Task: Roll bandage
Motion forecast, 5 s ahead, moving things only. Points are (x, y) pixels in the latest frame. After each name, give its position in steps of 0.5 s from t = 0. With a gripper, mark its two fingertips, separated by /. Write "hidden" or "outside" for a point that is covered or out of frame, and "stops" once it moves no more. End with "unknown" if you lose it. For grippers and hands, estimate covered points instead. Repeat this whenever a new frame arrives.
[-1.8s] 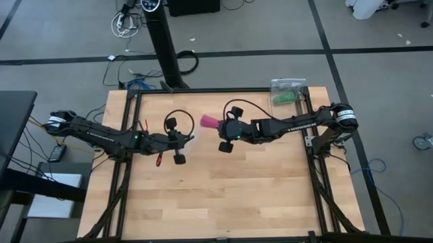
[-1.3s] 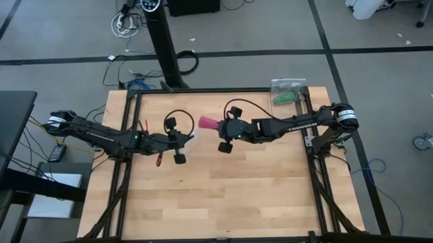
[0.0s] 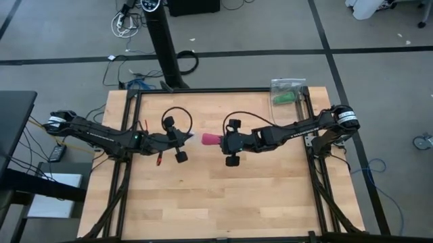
pink bandage roll: (214, 140) (215, 136) (217, 133) (216, 131) (215, 132) (214, 138) (225, 146) (230, 155) (231, 158) stops
clear zip bag: (191, 140) (192, 142) (192, 143) (193, 142) (194, 141) (195, 141) (199, 143) (205, 147) (209, 150) (212, 153) (213, 155)
robot's left gripper: (193, 134)/(193, 134) (197, 140)/(197, 140) (195, 140)/(195, 140) (197, 137)/(197, 137) (197, 133)/(197, 133) (197, 131)/(197, 131) (197, 136)/(197, 136) (201, 142)/(201, 142) (202, 145)/(202, 145) (201, 148)/(201, 148) (199, 148)/(199, 148)
robot's right gripper: (219, 143)/(220, 139) (217, 141)/(217, 137) (222, 138)/(222, 134) (220, 132)/(221, 128) (220, 137)/(221, 133) (219, 142)/(220, 139) (230, 144)/(230, 140) (234, 159)/(235, 156) (233, 164)/(234, 155) (229, 151)/(232, 142) (228, 154)/(229, 146)

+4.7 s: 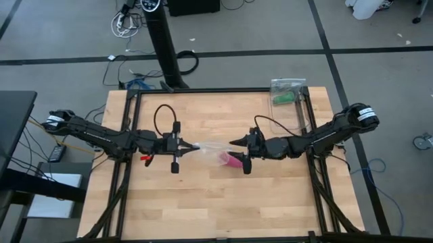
clear zip bag: (213, 154) (212, 155) (209, 154) (209, 154) (211, 153) (213, 153) (215, 151) (213, 149) (213, 146) stops
robot's left gripper: (200, 148)/(200, 148) (199, 148)/(199, 148) (196, 147)/(196, 147) (196, 146)/(196, 147) (196, 142)/(197, 143) (196, 140)/(196, 145) (197, 142)/(197, 143) (201, 144)/(201, 144) (199, 137)/(199, 137) (196, 133)/(196, 133) (195, 132)/(195, 132)
robot's right gripper: (228, 152)/(230, 143) (228, 154)/(229, 146) (232, 152)/(233, 140) (228, 147)/(228, 143) (230, 145)/(230, 144) (234, 145)/(234, 144) (234, 145)/(234, 145) (226, 144)/(226, 144) (224, 142)/(224, 141) (229, 148)/(230, 139) (226, 145)/(226, 142)

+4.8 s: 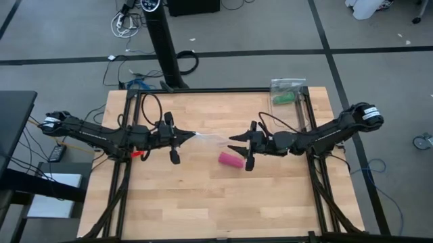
clear zip bag: (210, 143) (210, 146) (210, 148) (212, 148) (213, 149) (214, 151) (216, 151) (217, 152) (219, 152) (219, 151) (216, 143)
robot's left gripper: (195, 133)/(195, 133) (196, 134)/(196, 134) (197, 139)/(197, 143) (199, 142)/(199, 142) (203, 143)/(203, 143) (208, 141)/(208, 141) (212, 143)/(212, 143) (215, 143)/(215, 143) (222, 147)/(222, 147) (215, 144)/(215, 144) (209, 134)/(209, 134)
robot's right gripper: (228, 146)/(229, 138) (224, 142)/(224, 142) (225, 142)/(225, 142) (222, 144)/(222, 144) (217, 143)/(217, 143) (219, 146)/(219, 146) (219, 147)/(219, 147) (219, 147)/(219, 147) (219, 148)/(219, 148) (224, 148)/(223, 145) (226, 147)/(226, 140)

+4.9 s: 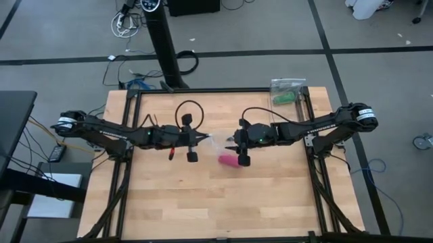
pink bandage roll: (231, 161) (231, 161) (231, 161) (230, 160) (228, 152) (226, 136) (223, 134) (223, 136) (222, 132) (219, 131) (216, 139)
clear zip bag: (216, 145) (214, 137) (209, 132) (208, 132) (207, 132) (206, 134) (204, 135) (203, 133) (204, 134) (204, 130) (205, 136)
robot's left gripper: (209, 136)/(209, 136) (206, 132)/(206, 132) (201, 130)/(201, 130) (201, 131)/(201, 131) (201, 131)/(201, 132) (201, 132)/(201, 132) (202, 131)/(202, 131) (202, 130)/(202, 130) (206, 134)/(206, 135) stops
robot's right gripper: (226, 148)/(226, 141) (230, 143)/(231, 134) (233, 161)/(235, 149) (234, 168)/(236, 157) (234, 151)/(234, 149) (232, 132)/(233, 130) (231, 137)/(231, 135) (231, 139)/(231, 136) (229, 135)/(229, 133) (226, 135)/(226, 133) (224, 142)/(224, 139)

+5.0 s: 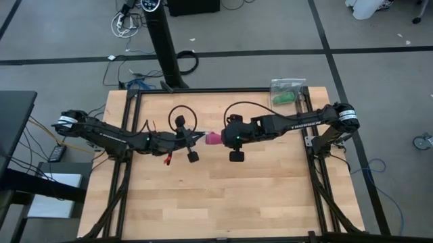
pink bandage roll: (216, 139) (214, 131) (209, 132) (210, 138) (212, 145) (213, 146) (218, 143) (203, 141) (202, 144) (205, 149) (207, 153)
clear zip bag: (205, 136) (205, 129) (203, 131) (205, 137) (207, 144) (209, 144) (213, 141) (207, 138) (206, 142) (207, 147) (209, 151)
robot's left gripper: (206, 133)/(206, 133) (208, 135)/(208, 135) (210, 139)/(210, 139) (203, 141)/(203, 141) (198, 141)/(198, 142) (198, 141)/(198, 141) (199, 141)/(199, 141) (199, 136)/(199, 136) (200, 139)/(200, 139) (205, 144)/(205, 144) (207, 144)/(207, 144)
robot's right gripper: (224, 142)/(224, 139) (223, 135)/(223, 133) (216, 136)/(216, 133) (219, 141)/(219, 132) (227, 139)/(228, 129) (225, 146)/(226, 138) (224, 139)/(224, 139) (227, 138)/(227, 138) (224, 142)/(224, 137) (211, 145)/(211, 140) (209, 146)/(209, 140)

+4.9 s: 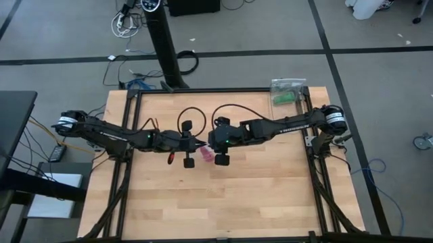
robot's right gripper: (209, 146)/(209, 140) (210, 144)/(210, 142) (213, 146)/(213, 146) (217, 147)/(217, 144) (209, 146)/(210, 140) (210, 144)/(210, 141) (213, 144)/(213, 143) (219, 146)/(219, 145) (226, 147)/(226, 146) (233, 149)/(233, 148) (237, 149)/(237, 148)

